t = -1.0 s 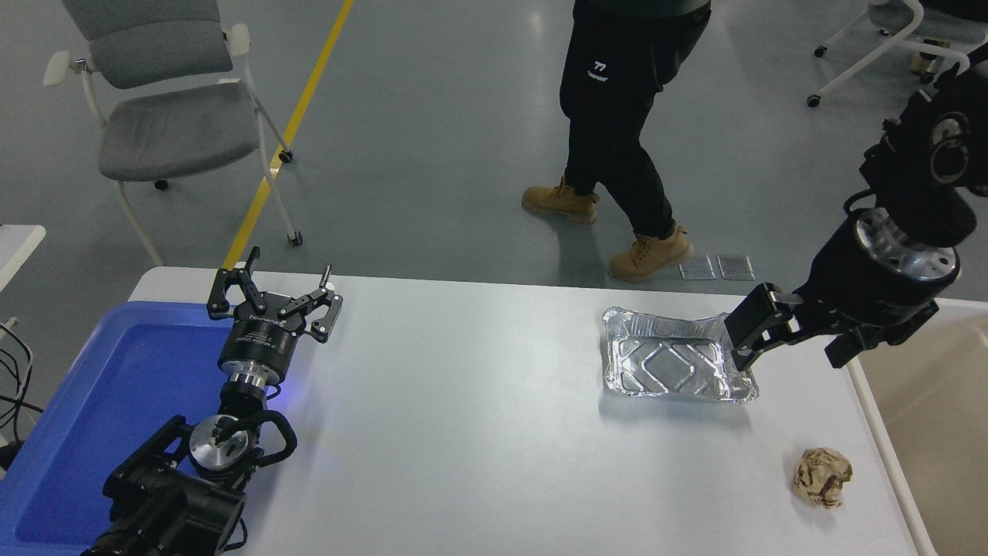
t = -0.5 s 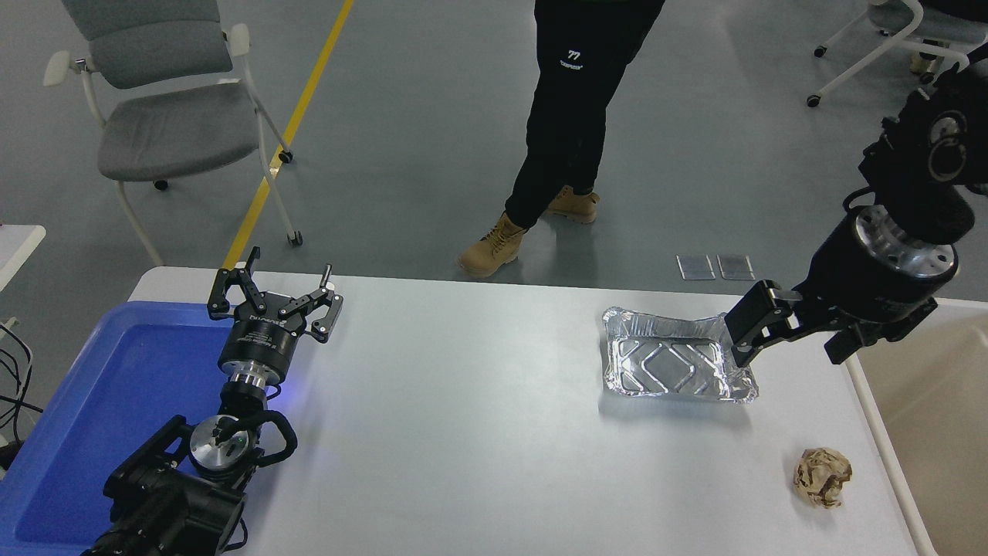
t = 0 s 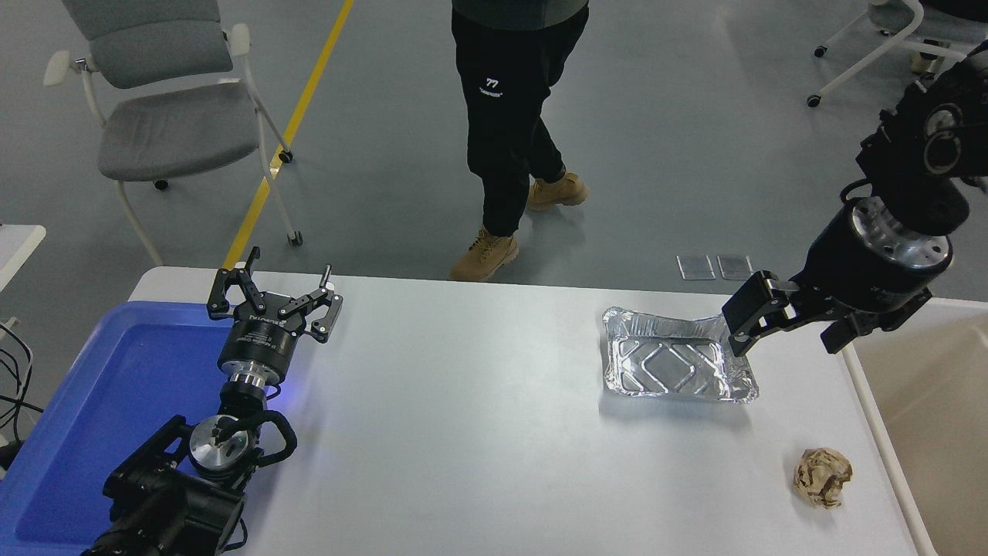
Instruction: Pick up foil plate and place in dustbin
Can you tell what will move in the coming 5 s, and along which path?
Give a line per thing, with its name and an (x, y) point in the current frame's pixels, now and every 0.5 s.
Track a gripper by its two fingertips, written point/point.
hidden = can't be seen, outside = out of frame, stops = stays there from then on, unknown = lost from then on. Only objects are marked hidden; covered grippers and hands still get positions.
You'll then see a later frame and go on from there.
aluminium foil tray: (678, 357) (678, 357) (678, 357) (678, 357) (678, 357) (678, 357) (673, 343) (695, 271) (752, 151) (851, 103) (979, 165)
robot's right gripper: (742, 345)/(828, 344) (739, 325)/(822, 323) (722, 289)/(792, 288) (717, 334)/(779, 336) (710, 357)/(768, 359) (741, 362)/(741, 362) (736, 360)/(736, 360) (738, 320)/(738, 320) (836, 151)/(836, 151) (941, 88)/(941, 88) outside

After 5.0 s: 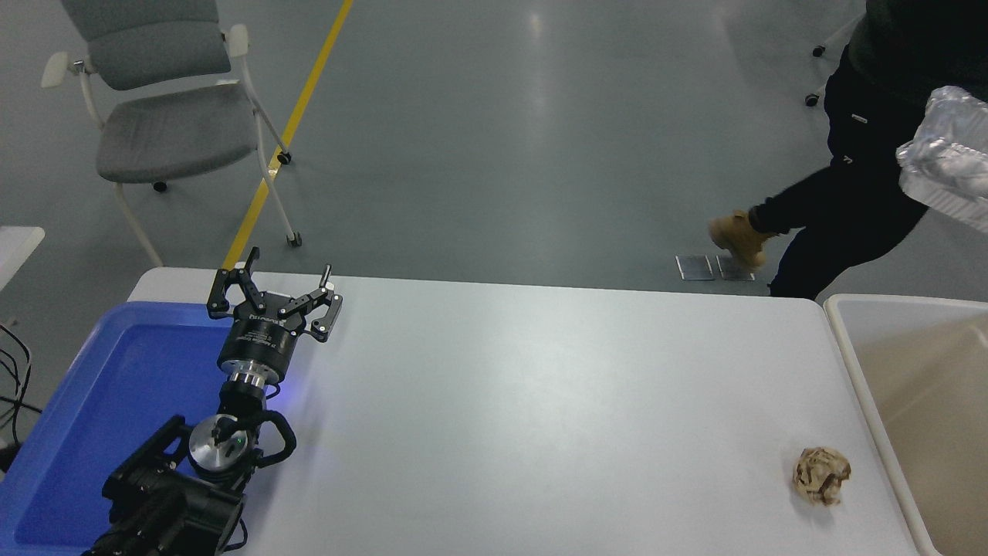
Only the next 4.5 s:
aluminium foil tray: (982, 167) (986, 231) (986, 343) (986, 430) (930, 465) (899, 462) stops
robot's right gripper: outside outside outside outside outside outside (983, 216)/outside (930, 94)/(986, 139) (827, 66)/(905, 86) (711, 126)/(794, 128)

